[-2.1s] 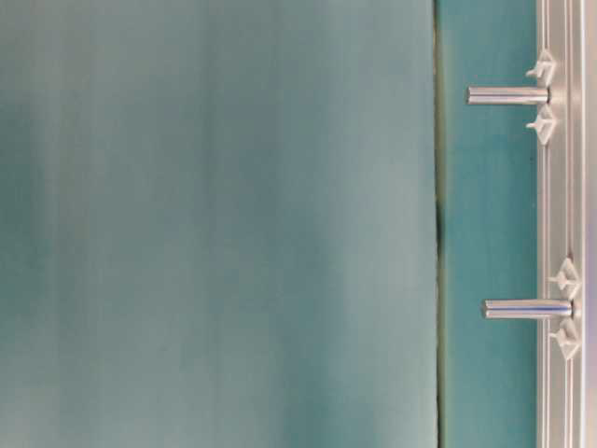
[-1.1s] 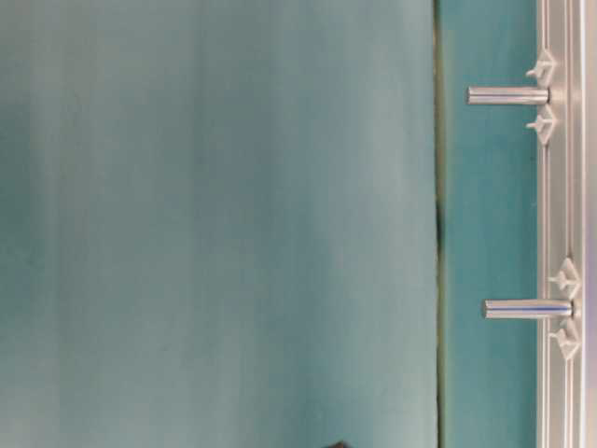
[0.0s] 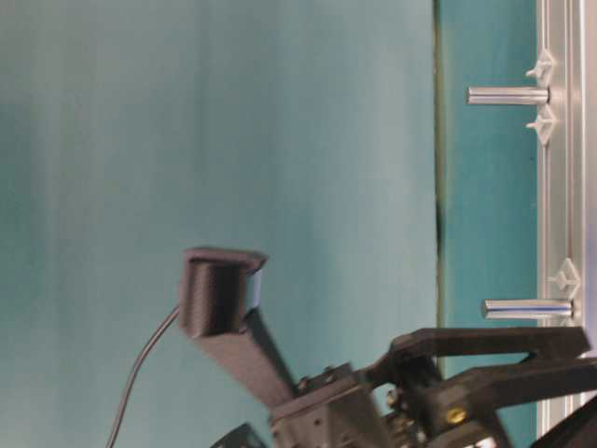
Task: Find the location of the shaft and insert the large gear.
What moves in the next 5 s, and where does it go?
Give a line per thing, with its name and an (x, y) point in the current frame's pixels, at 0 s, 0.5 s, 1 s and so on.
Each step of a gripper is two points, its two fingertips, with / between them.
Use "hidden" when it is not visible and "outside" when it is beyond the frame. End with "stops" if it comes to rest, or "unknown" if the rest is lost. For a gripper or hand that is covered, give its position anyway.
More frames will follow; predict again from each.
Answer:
large blue gear: hidden hidden hidden hidden hidden hidden hidden hidden (398, 134) (432, 114) (468, 92)
black robot gripper: (595, 375)/(586, 339) outside outside outside outside outside outside outside (392, 137)/(371, 136) (429, 112)/(408, 113) (469, 85)/(448, 88)

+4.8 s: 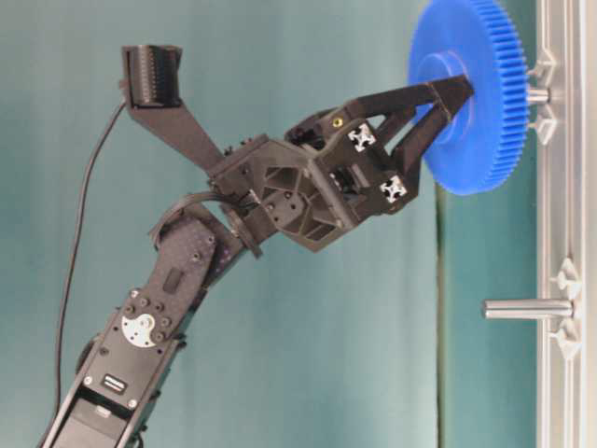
black robot gripper: (469, 85)/(448, 89) (468, 84)/(448, 88) (468, 82)/(448, 86) (468, 76)/(449, 80) (455, 71)/(441, 76) (451, 70)/(438, 75) (457, 69)/(443, 75) (460, 68)/(445, 74) (446, 67)/(433, 73) (431, 67)/(421, 72) (428, 74)/(417, 79)

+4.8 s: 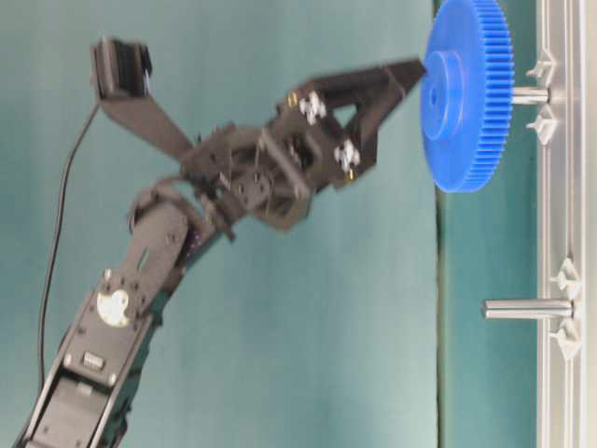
large blue gear: (467, 92) (489, 93) (512, 93) (530, 93) stops
black robot gripper: (423, 66)/(413, 72) (435, 85)/(423, 89) (448, 103)/(434, 107) (450, 120)/(435, 122) (409, 125)/(397, 128) (350, 148)/(343, 148) (287, 207)/(281, 202) (266, 267)/(260, 261) (255, 309)/(250, 299) (245, 352)/(243, 335) (234, 373)/(234, 353)

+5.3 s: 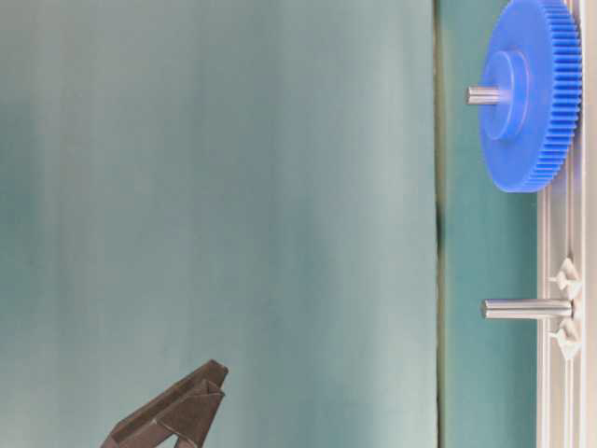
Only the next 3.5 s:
black robot gripper: (218, 386)/(221, 366) (224, 393)/(227, 370) (223, 393)/(226, 371) (229, 397)/(231, 373) (233, 399)/(235, 376) stops

